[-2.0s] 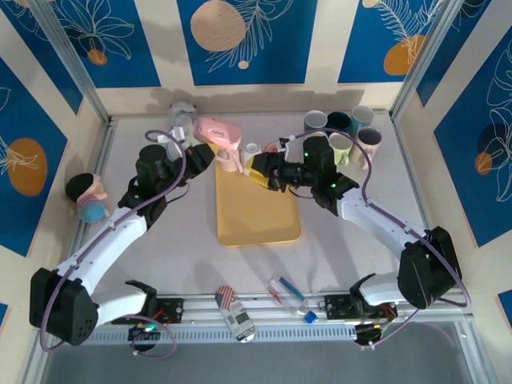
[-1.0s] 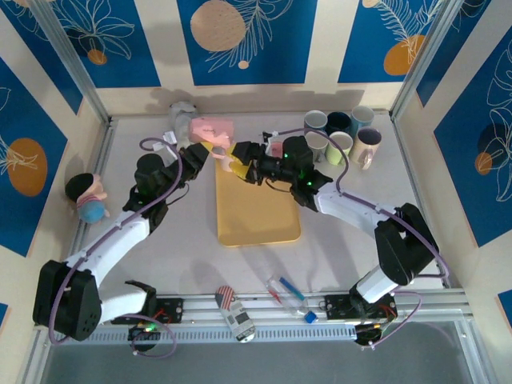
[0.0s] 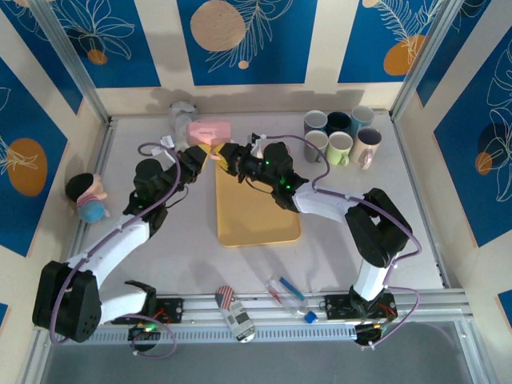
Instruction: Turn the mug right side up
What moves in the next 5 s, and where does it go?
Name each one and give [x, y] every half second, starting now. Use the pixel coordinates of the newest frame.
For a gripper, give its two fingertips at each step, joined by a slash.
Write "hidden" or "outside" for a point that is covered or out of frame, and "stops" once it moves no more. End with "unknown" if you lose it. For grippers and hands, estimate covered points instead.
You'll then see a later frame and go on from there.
pink faceted mug: [209, 134] [206, 139] [251, 145] [296, 151] [315, 175] [321, 185] [320, 180] [317, 173] [314, 169] stops
robot's left gripper: [207, 149]/[207, 147] [205, 155]/[206, 150] [191, 158]/[194, 150] [197, 173]/[206, 172] [191, 177]/[205, 180] [193, 181]/[207, 183] [201, 184]/[215, 187] [204, 185]/[218, 188] [203, 180]/[217, 181] [199, 172]/[217, 171] [202, 163]/[219, 155]
robot's right gripper: [215, 150]/[215, 153] [214, 153]/[215, 156] [228, 151]/[229, 153] [291, 163]/[294, 164] [324, 194]/[328, 194] [328, 197]/[332, 197] [327, 192]/[330, 191] [323, 182]/[327, 181] [318, 177]/[330, 175] [322, 167]/[337, 166] [299, 163]/[310, 164]

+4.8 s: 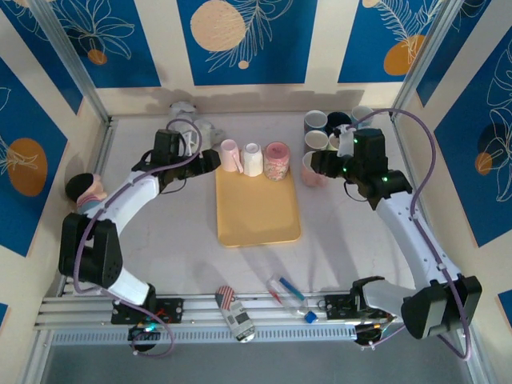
pale pink mug: [230, 156] [230, 156] [230, 156] [230, 157] [230, 168] [232, 181] stops
robot's left gripper: [202, 166]/[219, 160] [207, 157]/[222, 148] [214, 155]/[227, 146] [218, 152]/[227, 147] [218, 162]/[226, 159] [214, 174]/[228, 168] [194, 189]/[204, 180] [218, 190]/[231, 186] [229, 190]/[242, 188] stops
robot's right gripper: [314, 157]/[327, 157] [284, 162]/[296, 164] [271, 157]/[282, 159] [270, 159]/[280, 162] [259, 168]/[270, 169] [246, 185]/[257, 184] [242, 189]/[254, 188] [260, 172]/[272, 174] [282, 179]/[292, 183] [283, 176]/[292, 181] [285, 175]/[293, 180]

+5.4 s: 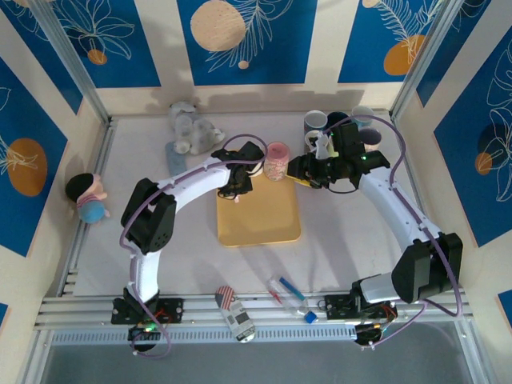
pale pink mug: [232, 182] [232, 182] [232, 182] [221, 167] [210, 153] [203, 143] [206, 136] [210, 131] stops
robot's left gripper: [231, 190]/[238, 189] [231, 192]/[238, 191] [233, 192]/[237, 191] [233, 176]/[236, 175] [211, 167]/[214, 166] [202, 159]/[204, 158] [210, 150]/[211, 148] [214, 145]/[215, 143] [216, 147]/[217, 145] [217, 147]/[217, 145] [214, 152]/[216, 142]
robot's right gripper: [286, 173]/[294, 178] [288, 172]/[296, 177] [288, 172]/[296, 176] [287, 174]/[295, 179] [278, 171]/[284, 177] [269, 171]/[276, 177] [259, 161]/[264, 169] [243, 154]/[245, 166] [232, 151]/[233, 160] [224, 146]/[225, 154] [222, 148]/[222, 149]

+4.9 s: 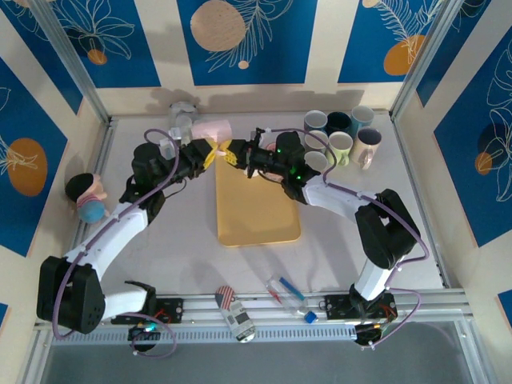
pale pink mug: [211, 134] [221, 137] [255, 141] [312, 163] [349, 168] [345, 173] [341, 174] stops
robot's left gripper: [215, 149]/[216, 144] [203, 163]/[211, 153] [198, 165]/[210, 170] [202, 175]/[213, 184] [212, 176]/[223, 185] [215, 176]/[228, 183] [218, 178]/[231, 186] [218, 177]/[231, 184] [226, 170]/[242, 172] [223, 175]/[239, 172] [220, 178]/[236, 176]
robot's right gripper: [222, 147]/[222, 149] [234, 150]/[235, 151] [270, 157]/[272, 156] [323, 178]/[326, 178] [353, 184]/[356, 185] [347, 184]/[350, 184] [343, 185]/[345, 185] [337, 183]/[350, 183] [314, 156]/[326, 157] [283, 140]/[294, 143] [282, 151]/[292, 151]

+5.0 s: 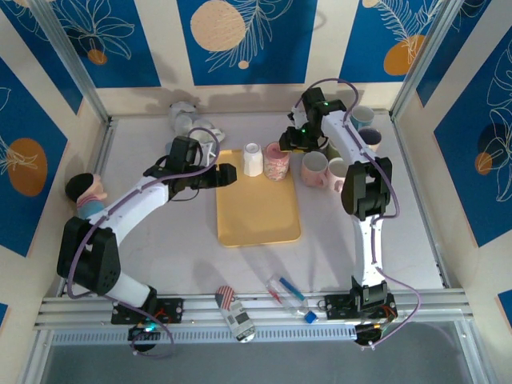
pink patterned mug: [276, 161] [261, 179] [251, 196] [248, 202] [249, 201] [252, 198] [259, 194] stops
white mug: [253, 159] [245, 159] stops
robot's left gripper: [220, 178]/[236, 175] [218, 180]/[234, 177] [219, 183]/[233, 181] [225, 205]/[239, 201] [229, 210]/[242, 203] [230, 207]/[243, 200] [235, 186]/[247, 178] [235, 199]/[247, 191] [244, 201]/[256, 193] [242, 201]/[253, 193] [230, 178]/[242, 171]
robot's right gripper: [282, 150]/[293, 151] [264, 163]/[274, 161] [257, 188]/[267, 189] [255, 174]/[264, 173] [245, 179]/[254, 177] [253, 184]/[260, 182] [265, 189]/[274, 189] [264, 177]/[271, 177] [260, 179]/[268, 179] [262, 181]/[269, 180] [267, 184]/[275, 185]

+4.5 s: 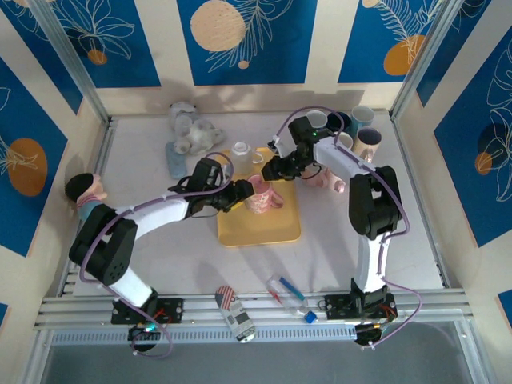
pink patterned mug: [259, 194] [259, 194] [259, 194] [259, 194] [259, 194] [259, 194] [259, 194] [255, 191] [242, 176] [224, 161] [213, 153]
robot's left gripper: [242, 201]/[254, 193] [231, 178]/[243, 171] [244, 199]/[260, 199] [252, 206]/[265, 206] [255, 202]/[266, 201] [254, 205]/[265, 205] [257, 204]/[263, 204] [253, 204]/[257, 204] [241, 194]/[245, 194] [220, 177]/[222, 176] [215, 162]/[216, 160]
robot's right gripper: [262, 180]/[269, 180] [267, 184]/[275, 185] [305, 167]/[312, 171] [321, 181]/[327, 187] [320, 182]/[325, 187] [318, 182]/[323, 188] [317, 182]/[322, 188] [316, 183]/[321, 189] [307, 183]/[312, 189] [283, 178]/[289, 185] [258, 170]/[263, 178]

